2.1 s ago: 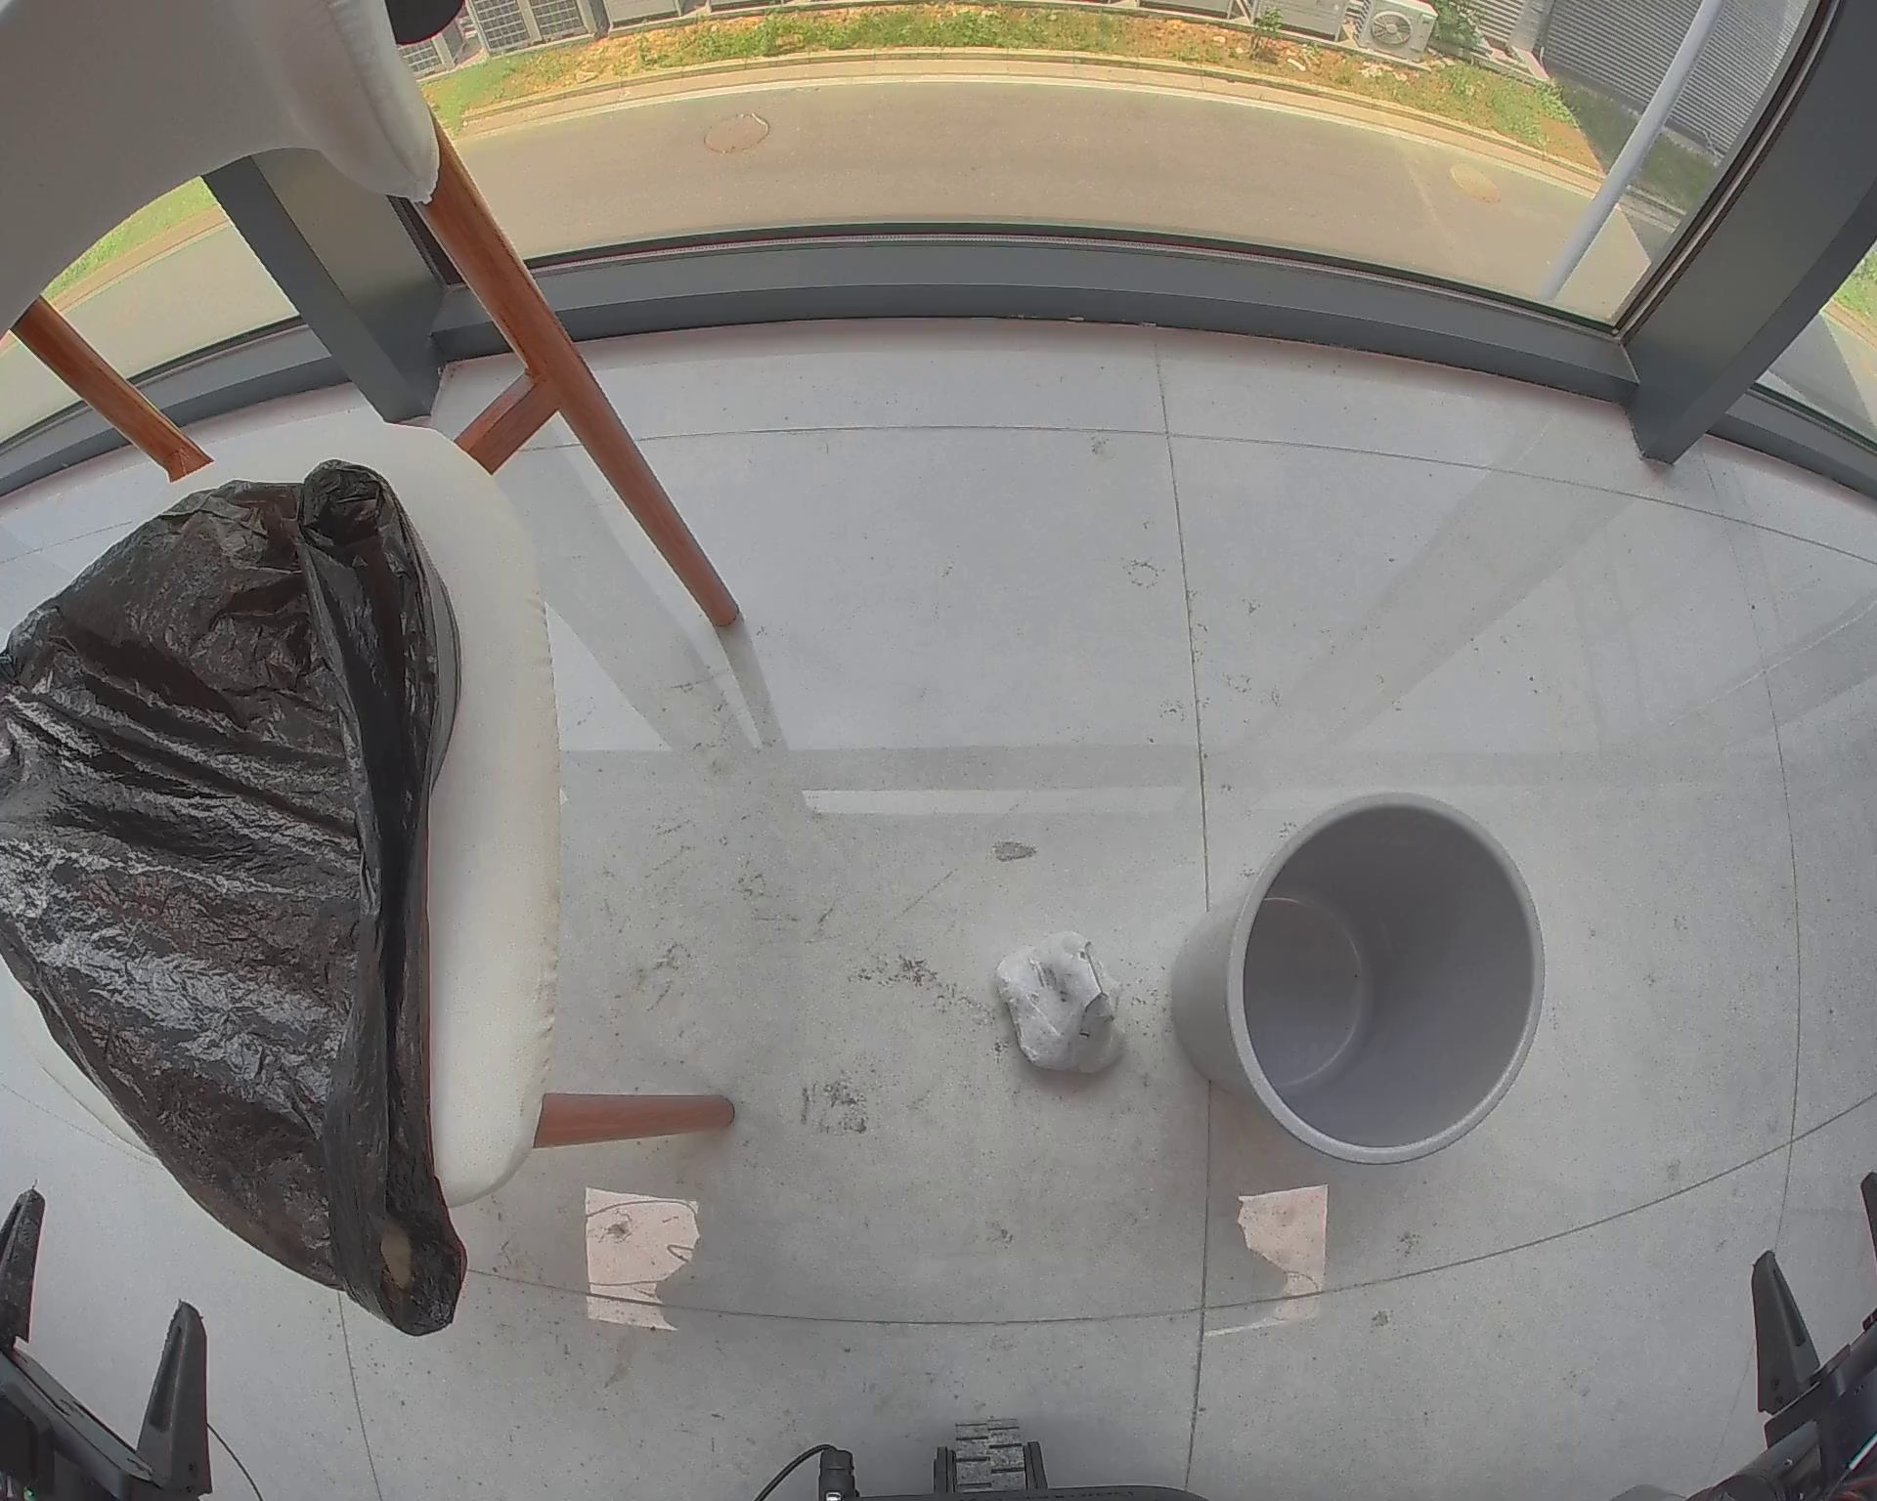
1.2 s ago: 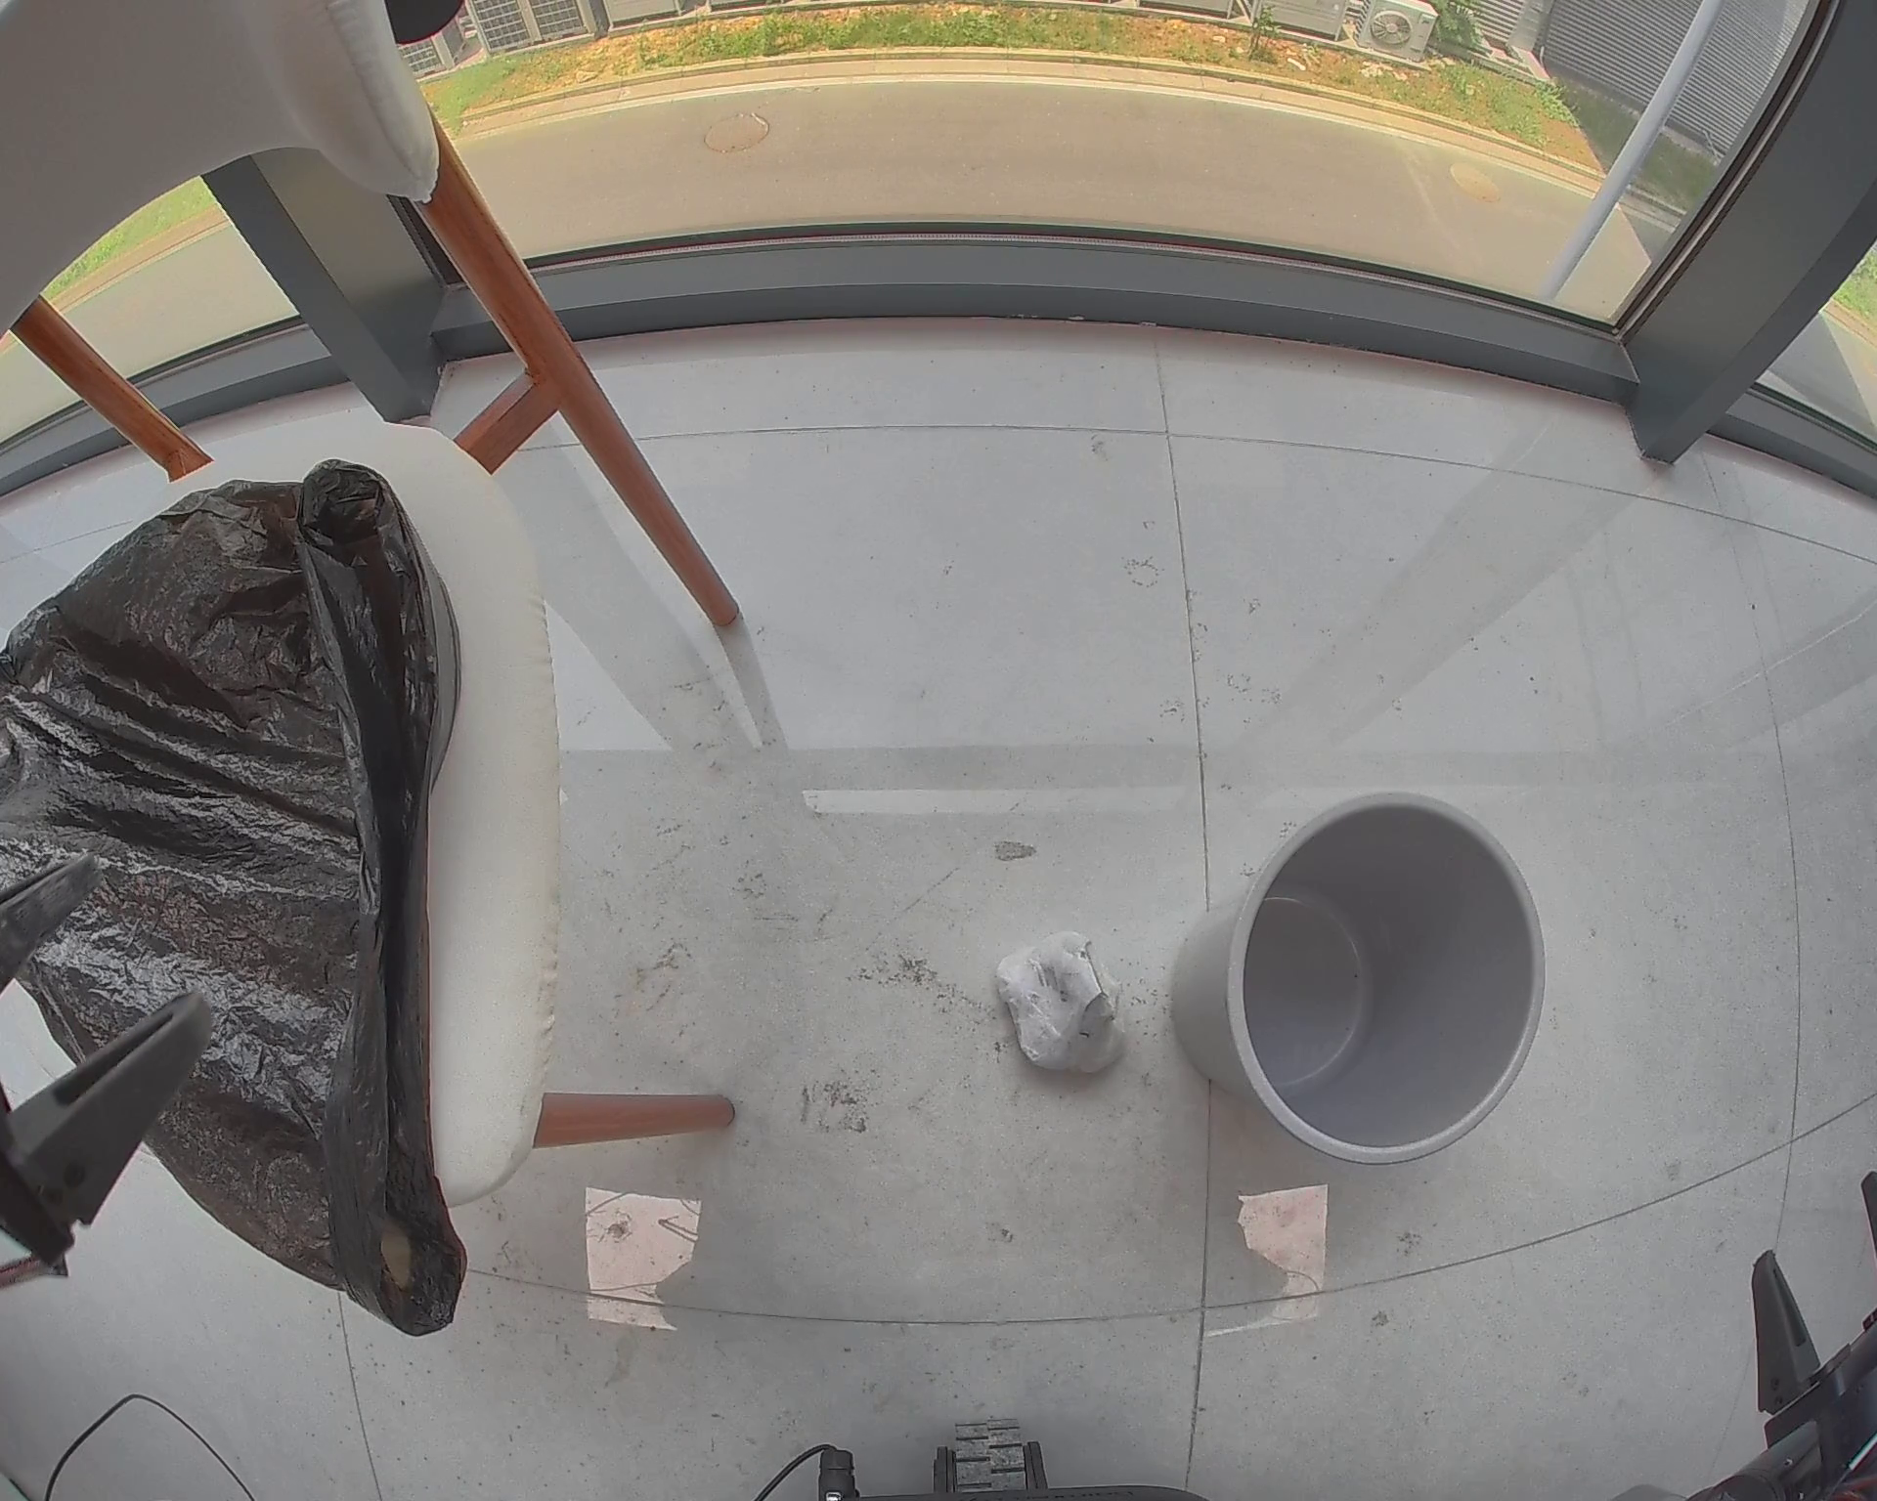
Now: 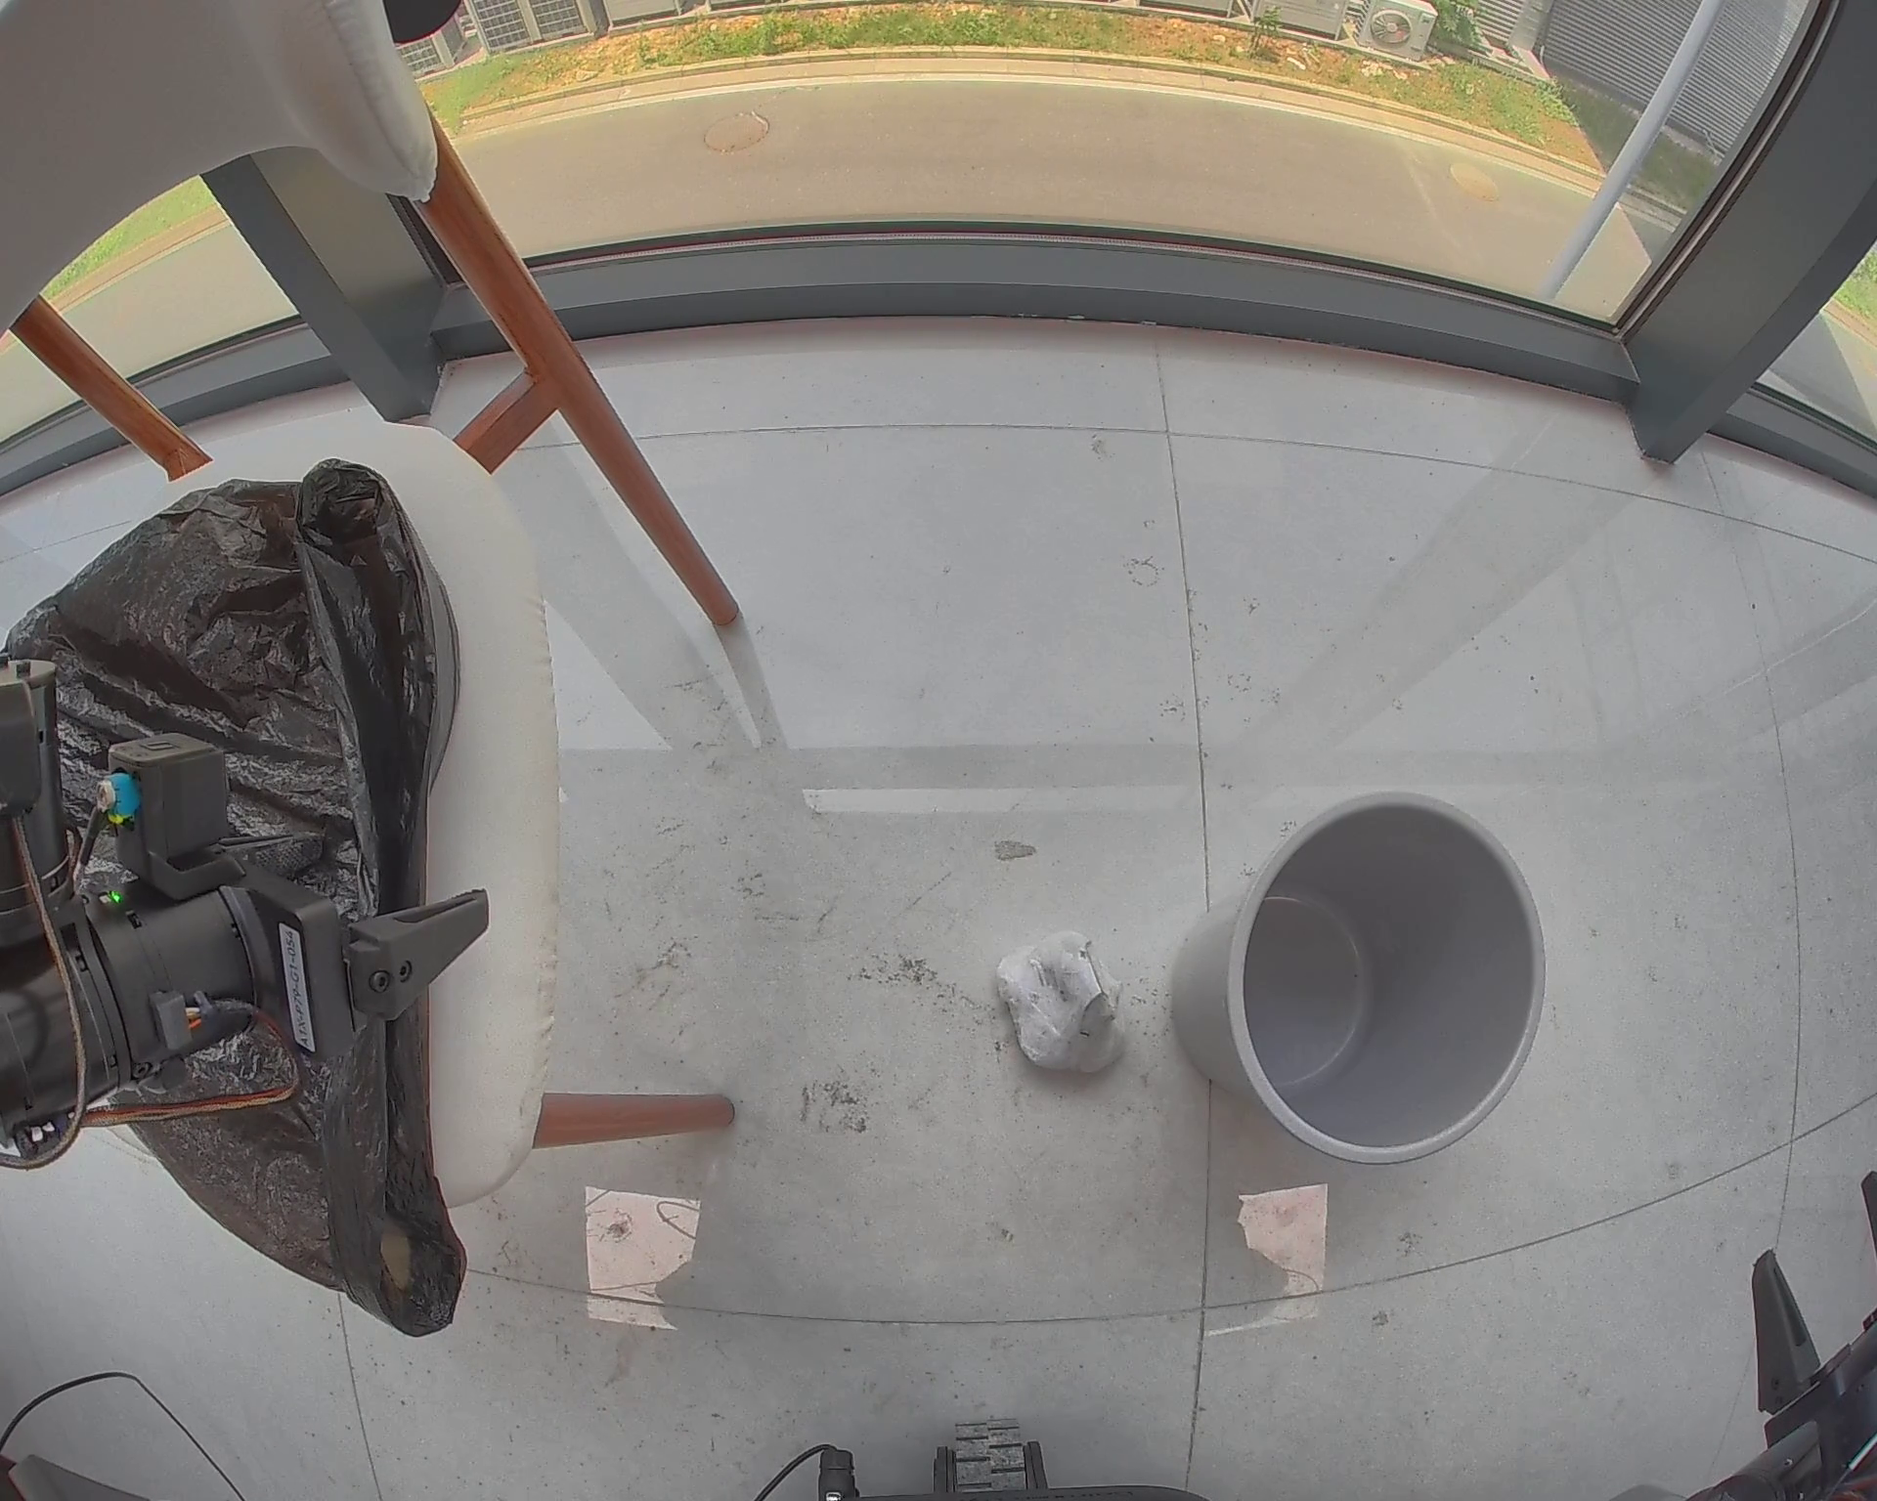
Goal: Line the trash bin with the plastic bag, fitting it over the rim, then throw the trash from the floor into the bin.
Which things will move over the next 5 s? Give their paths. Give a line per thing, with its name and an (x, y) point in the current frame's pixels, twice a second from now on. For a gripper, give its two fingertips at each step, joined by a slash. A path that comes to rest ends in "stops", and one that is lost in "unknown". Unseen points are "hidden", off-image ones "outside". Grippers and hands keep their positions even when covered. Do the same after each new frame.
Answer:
black plastic bag: (235, 874) (235, 874) (235, 877) (269, 933) (326, 1023) (293, 1070) (240, 909) (358, 923) (523, 900) (698, 931) (780, 967)
crumpled white paper: (1059, 1006) (1059, 1006) (1059, 1006) (1059, 1006) (1059, 1006) (1056, 1006) (959, 1011) (839, 1014) (754, 1017) hidden hidden
robot's left gripper: (324, 852)/(481, 909) (309, 836)/(468, 929) (379, 920)/(390, 926) (381, 863)/(389, 864) (335, 760)/(336, 749) (276, 787)/(270, 776) (185, 949)/(166, 943) (175, 1188)/(148, 1188) (358, 1008)/(334, 1006) (638, 946)/(625, 943) (811, 861)/(803, 856)

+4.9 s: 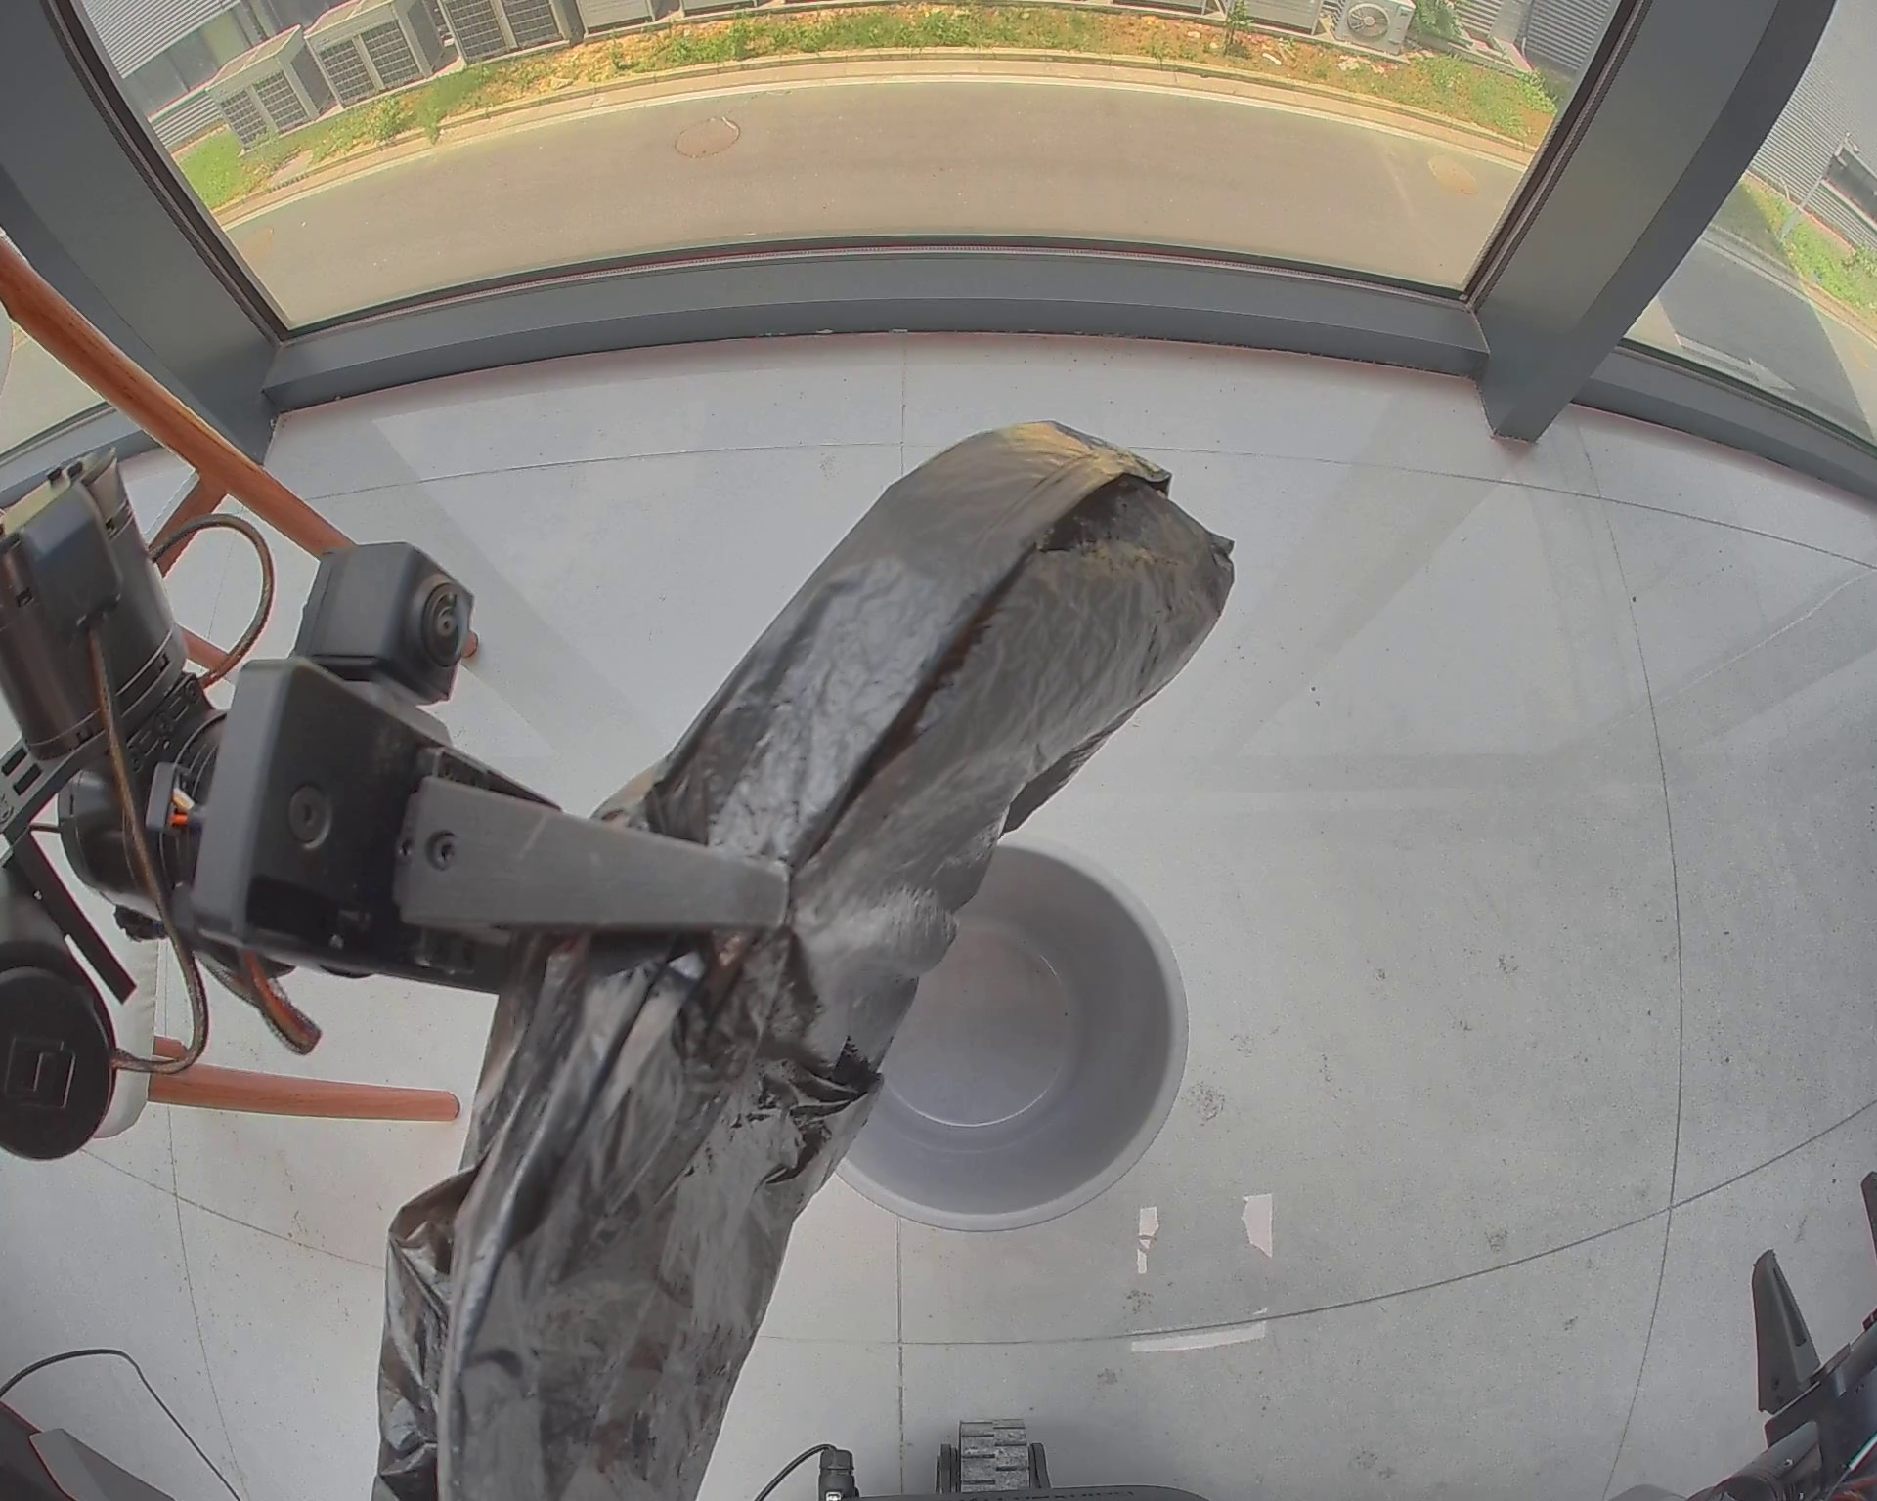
black plastic bag: (768, 962) (828, 986) (888, 1011) (942, 1027) (987, 1030) (1019, 1008) (1001, 1003) (936, 1013) (921, 977) (941, 995) (946, 1018)
robot's left gripper: (776, 891)/(766, 886) (969, 887)/(965, 882) (1034, 896)/(1032, 891) (1049, 940)/(1049, 936) (1068, 991)/(1069, 988) (1081, 856)/(1085, 853) (1063, 913)/(1070, 914) (898, 1002)/(907, 1008) (936, 971)/(944, 979) (971, 1011)/(979, 1020) (962, 1078)/(969, 1088)
robot's right gripper: (1765, 1255)/(1865, 1185) (1766, 1255)/(1866, 1185) (1766, 1255)/(1866, 1185) (1766, 1254)/(1866, 1185) (1766, 1254)/(1866, 1185) (1766, 1254)/(1866, 1185) (1766, 1254)/(1866, 1185) (1765, 1255)/(1865, 1185) (1828, 1127)/outside (1569, 985)/(1651, 1002) (1227, 930)/(1378, 960)

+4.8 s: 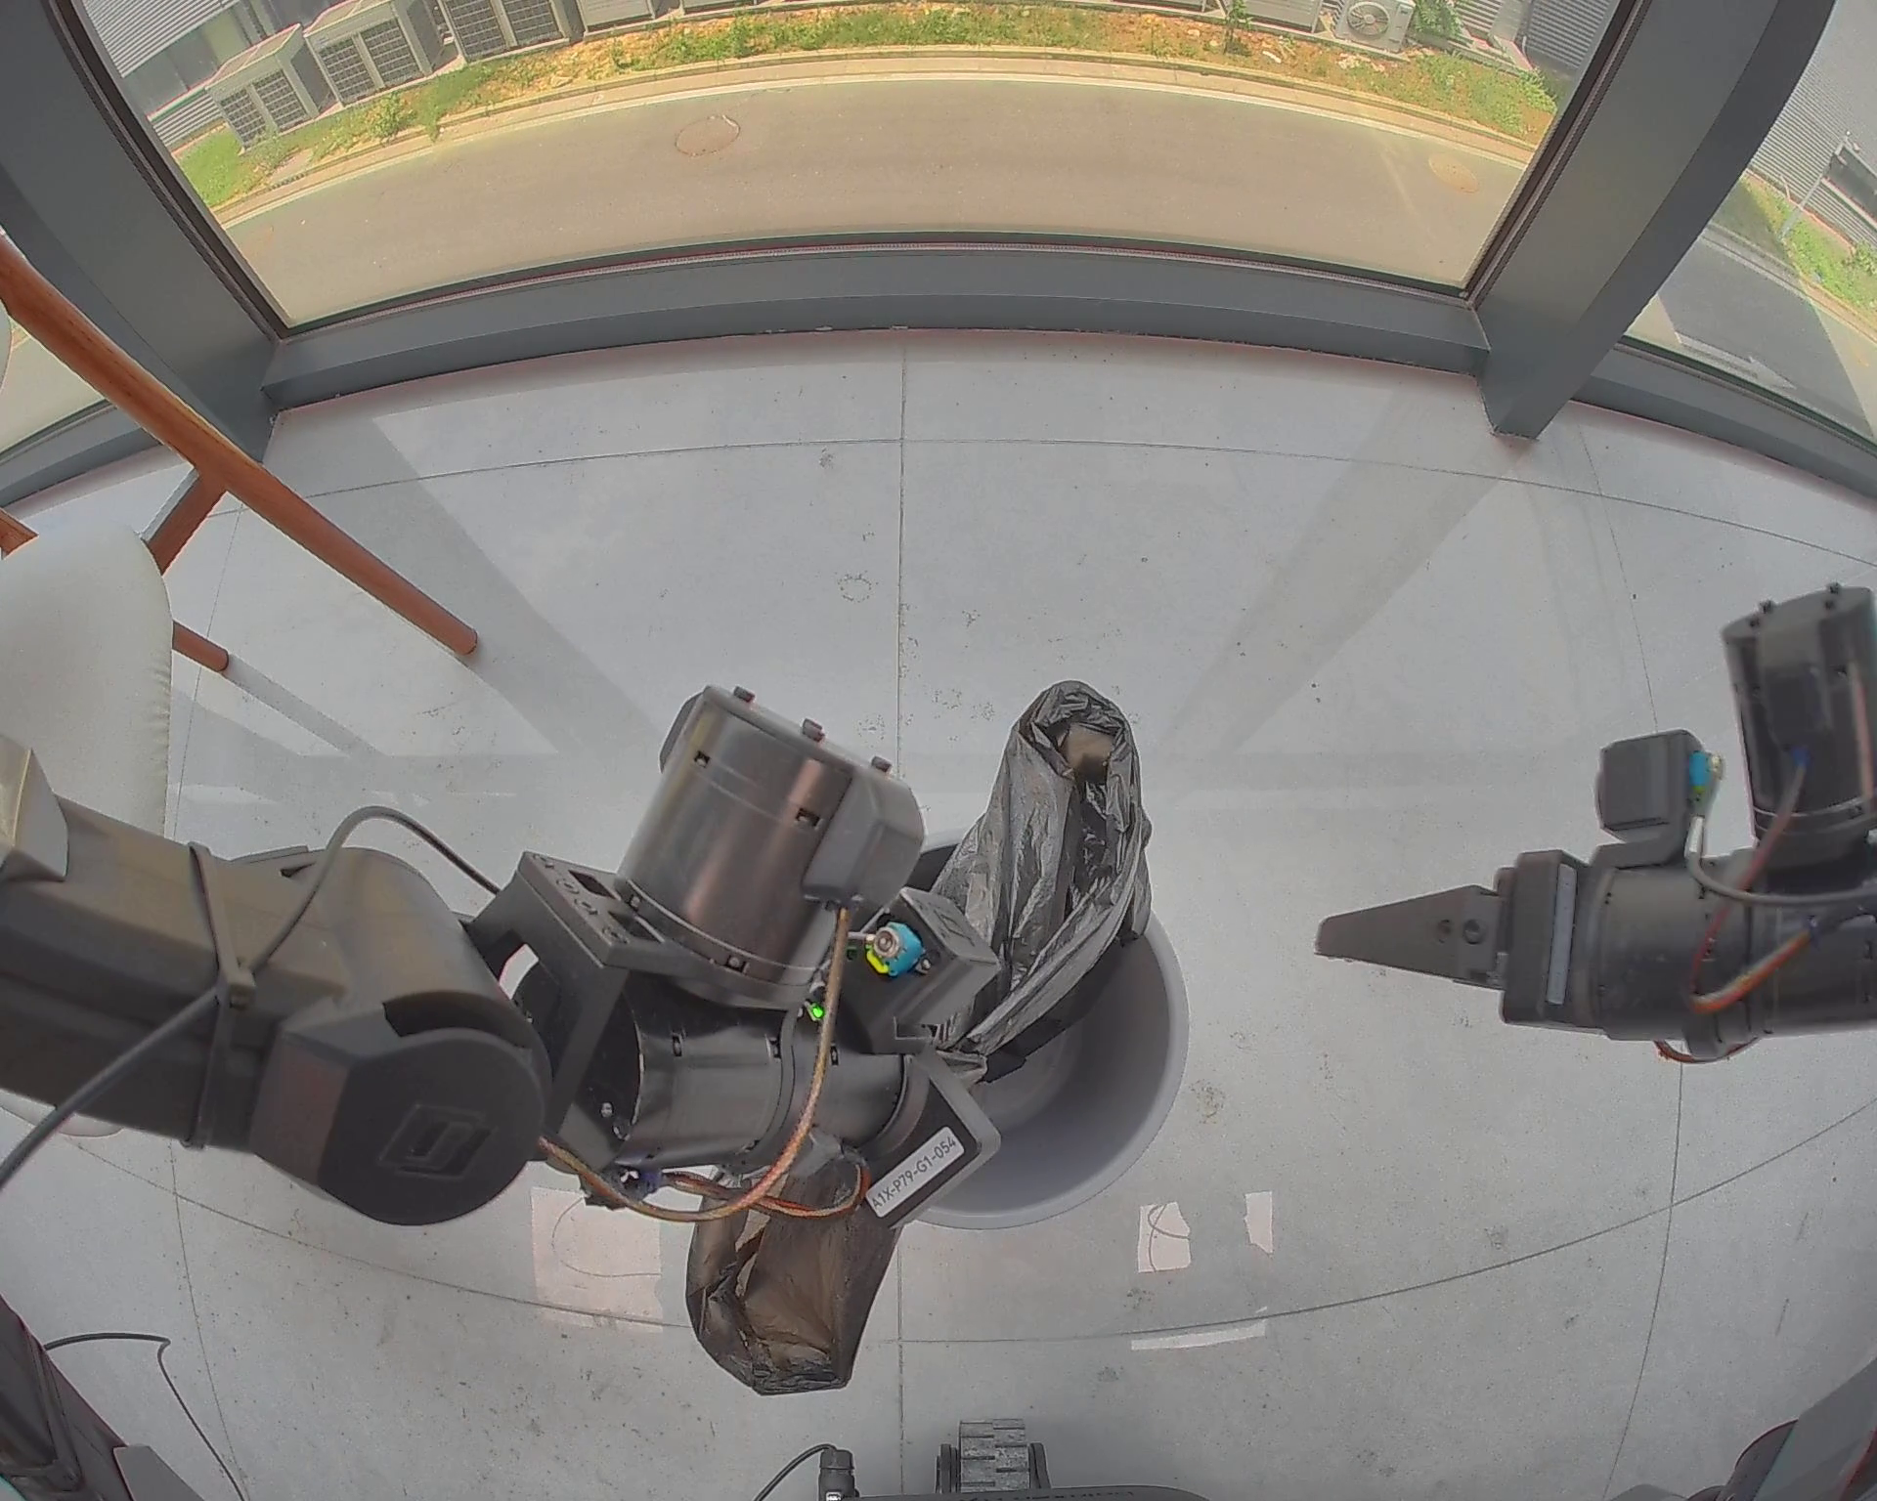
black plastic bag: (944, 1014) (949, 1024) (964, 1030) (982, 1035) (1000, 1040) (1064, 1088) (1096, 1092) (1104, 1080) (1107, 1068) (1097, 1055) (1087, 1043)
robot's left gripper: (965, 1061)/(973, 1071) (966, 1079)/(973, 1088) (976, 1084)/(983, 1094) (975, 1082)/(982, 1092) (995, 1070)/(1002, 1079) (1107, 1112)/(1114, 1120) (1097, 1128)/(1154, 1198) (1073, 1065)/(1201, 1201) (1073, 1072)/(1198, 1204) (1137, 1126)/(1163, 1152) (1073, 972)/(1080, 978)
robot's right gripper: (1325, 943)/(1459, 971) (1155, 941)/(1315, 966) (1089, 882)/(1250, 916) (1119, 954)/(1254, 974) (1185, 936)/(1191, 937) (1306, 1007)/(1312, 1007) (1323, 1015)/(1329, 1014) (1328, 1035)/(1334, 1034) (1327, 1028)/(1334, 1027) (1324, 1007)/(1330, 1007) (1311, 1005)/(1317, 1004)

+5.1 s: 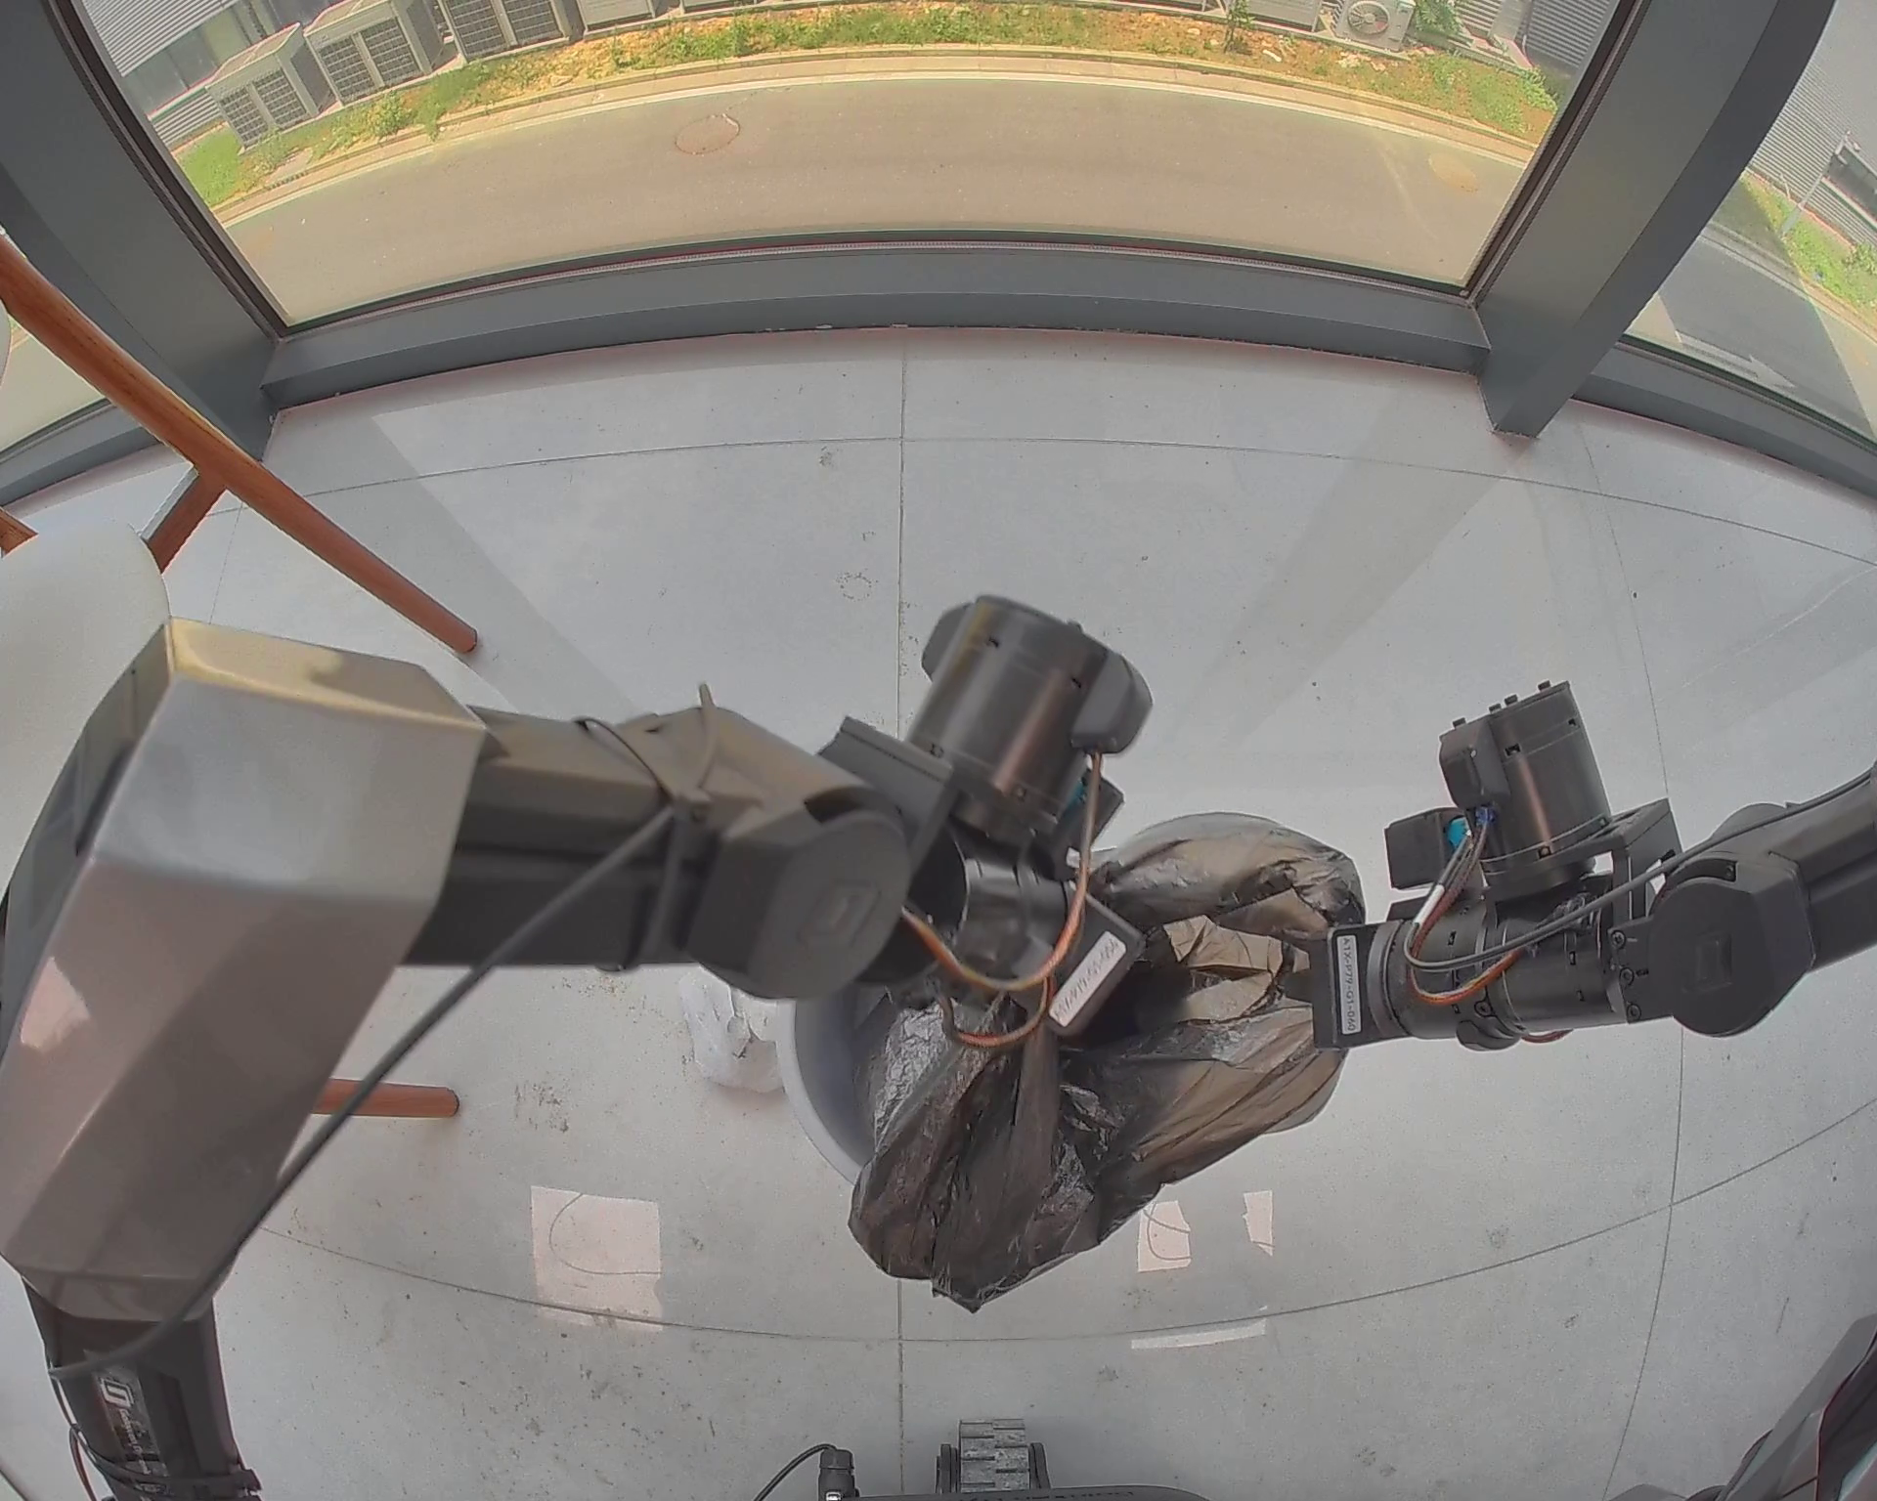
black plastic bag: (1085, 1041) (1067, 1010) (1048, 980) (1041, 973) (1041, 983) (1043, 993) (1047, 997) (1047, 997) (1047, 997) (1038, 997) (1028, 997)
robot's left gripper: (1057, 923)/(1064, 929) (982, 813)/(989, 818) (946, 774)/(953, 778) (932, 804)/(939, 808) (895, 792)/(902, 796) (813, 803)/(964, 897) (918, 940)/(1065, 1065) (946, 996)/(1081, 1114) (921, 980)/(1056, 1085) (919, 955)/(1057, 1044) (945, 981)/(951, 985)
robot's right gripper: (1293, 993)/(1299, 992) (1208, 911)/(1215, 910) (1239, 827)/(1245, 826) (1185, 916)/(1305, 890) (1323, 940)/(1432, 916) (1421, 957)/(1522, 928) (1437, 987)/(1537, 954) (1440, 989)/(1539, 955) (1438, 1024)/(1537, 987) (1446, 1049)/(1544, 1007) (1450, 1049)/(1548, 1007)

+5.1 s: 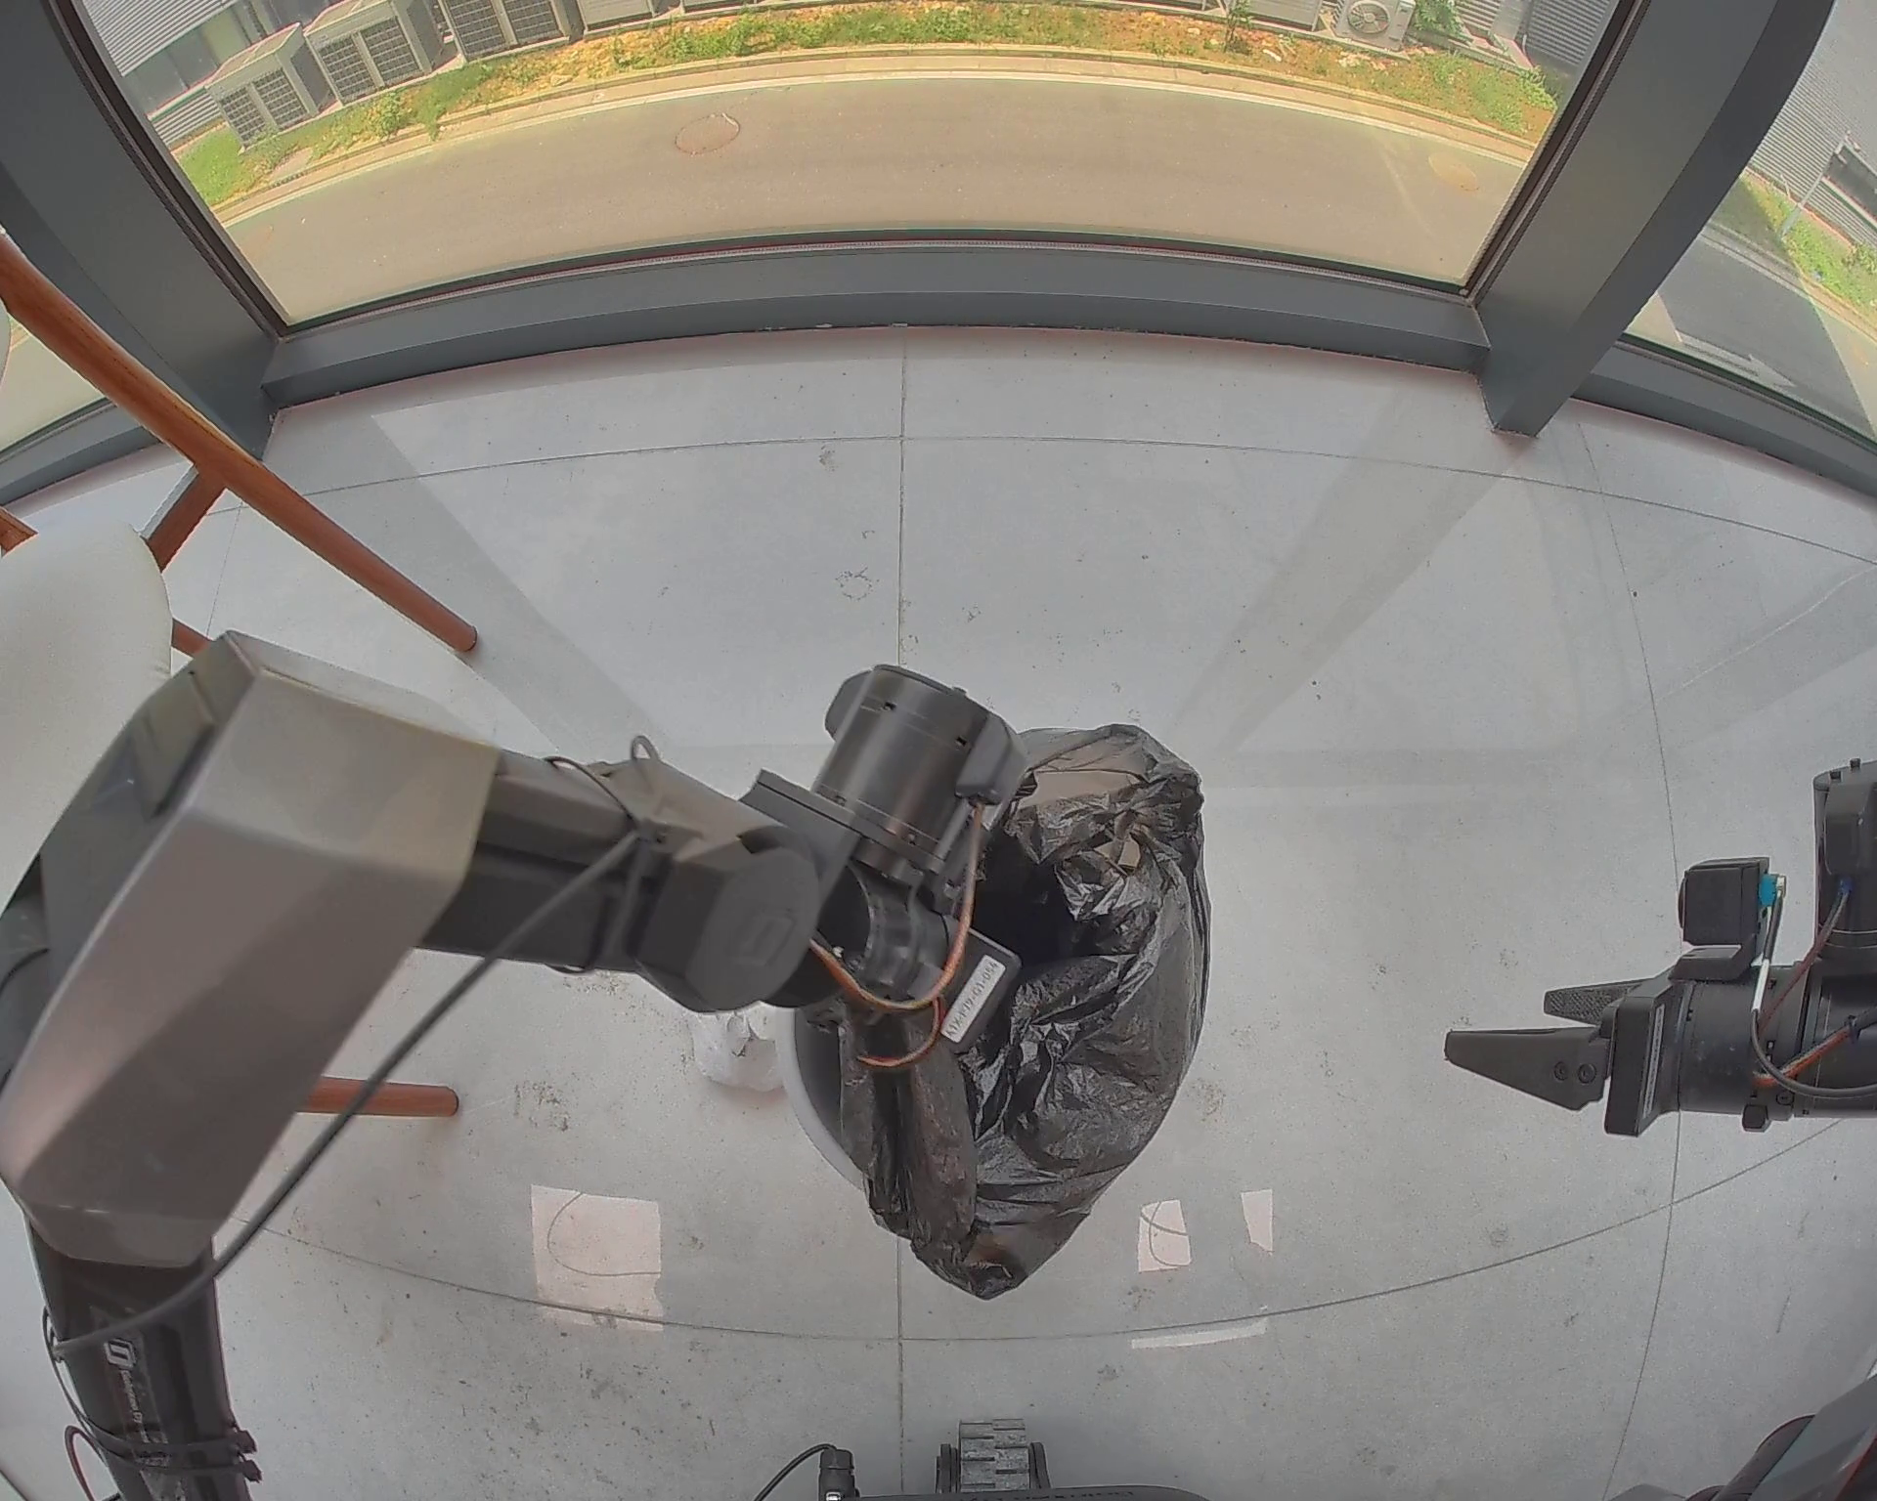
black plastic bag: (1027, 997) (990, 997) (972, 1004) (984, 1022) stops
crumpled white paper: (742, 1029) (742, 1029) (742, 1029) (742, 1029) (742, 1029) (742, 1029) (742, 1029) (742, 1029) (739, 1027) (706, 1003) (616, 930)
robot's left gripper: (928, 953)/(934, 957) (738, 900)/(745, 903) (678, 988)/(743, 1028) (674, 968)/(814, 1059) (541, 953)/(684, 1028) (548, 1028)/(698, 1021) (622, 1050)/(757, 1027) (646, 1051)/(767, 1019) (696, 1036)/(758, 1018) (696, 1023)/(707, 1019) (583, 911)/(596, 908)
robot's right gripper: (1451, 1052)/(1549, 1010) (1457, 1059)/(1554, 1015) (1459, 1066)/(1556, 1021) (1462, 1086)/(1558, 1039) (1472, 1111)/(1567, 1060) (1473, 1115)/(1568, 1064) (1486, 1130)/(1580, 1076) (1502, 1188)/(1594, 1126) (1519, 1183)/(1608, 1117) (1524, 1205)/(1613, 1136) (1522, 1237)/(1611, 1163)

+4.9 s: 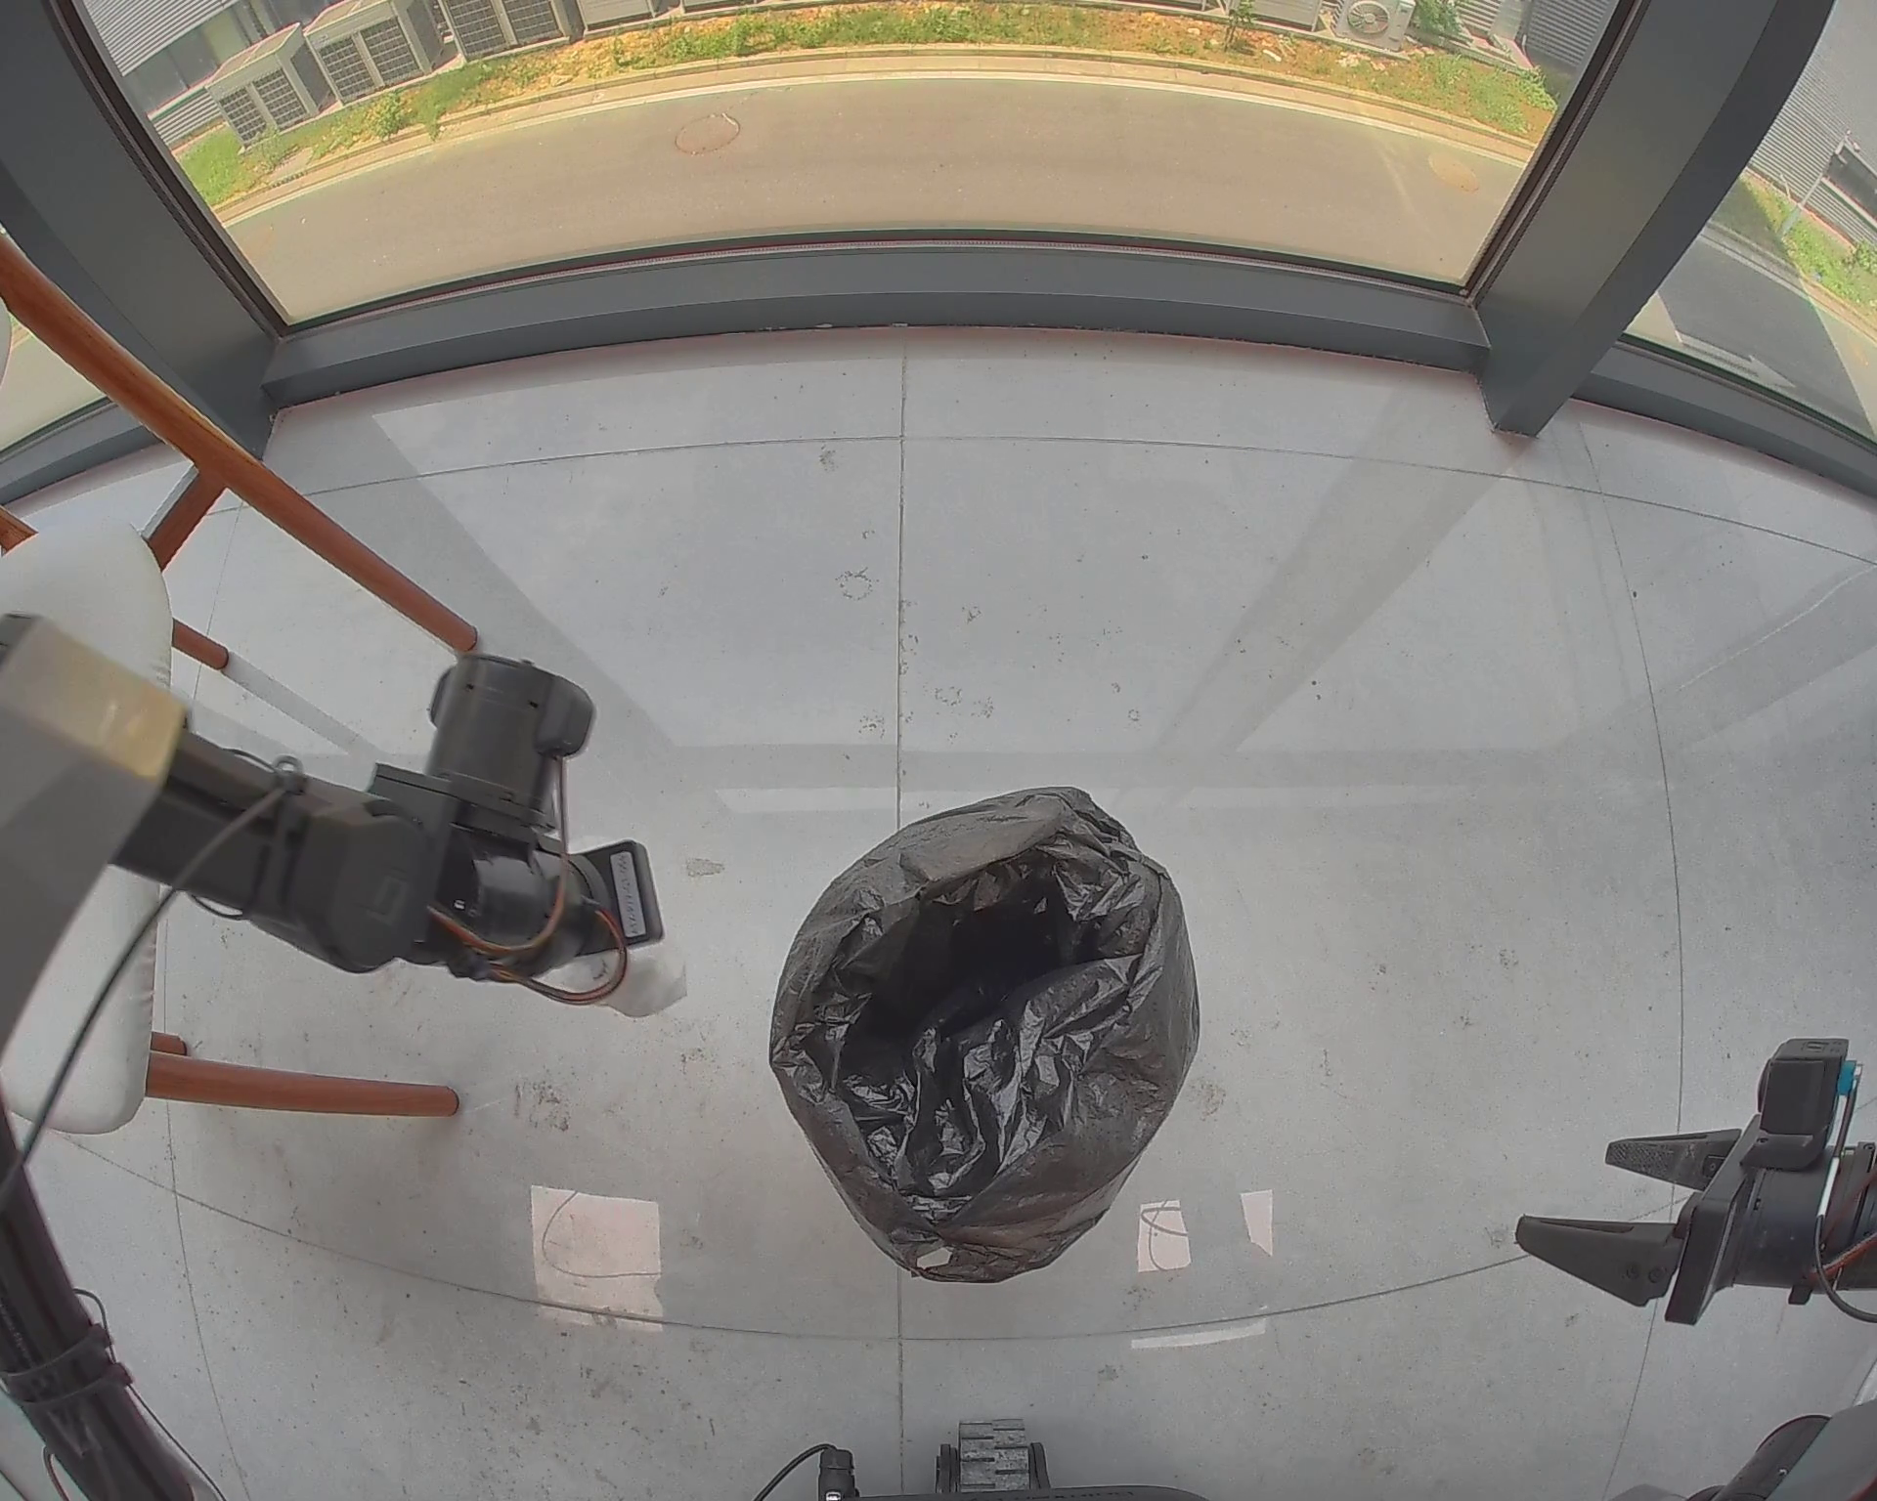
crumpled white paper: (619, 944) (607, 874) (845, 897) (950, 935) (982, 991) stops
robot's left gripper: (610, 929)/(623, 926) (600, 872)/(616, 869) (855, 912)/(873, 915) (965, 948)/(982, 952) (858, 941)/(1054, 982) (644, 933)/(844, 953) (260, 954)/(404, 927) (115, 1126)/(222, 1102) (99, 1255)/(210, 1294) (69, 1264)/(196, 1311) (115, 1274)/(256, 1358)
robot's right gripper: (1524, 1232)/(1613, 1159) (1520, 1246)/(1610, 1171) (1519, 1253)/(1608, 1177) (1519, 1253)/(1609, 1177) (1522, 1265)/(1612, 1191) (1578, 1238)/(1665, 1175) (1654, 1224)/(1741, 1158) (1688, 1291)/(1781, 1215) (1740, 1267)/(1840, 1197) (1749, 1266)/(1854, 1190) (1762, 1259)/(1865, 1187)

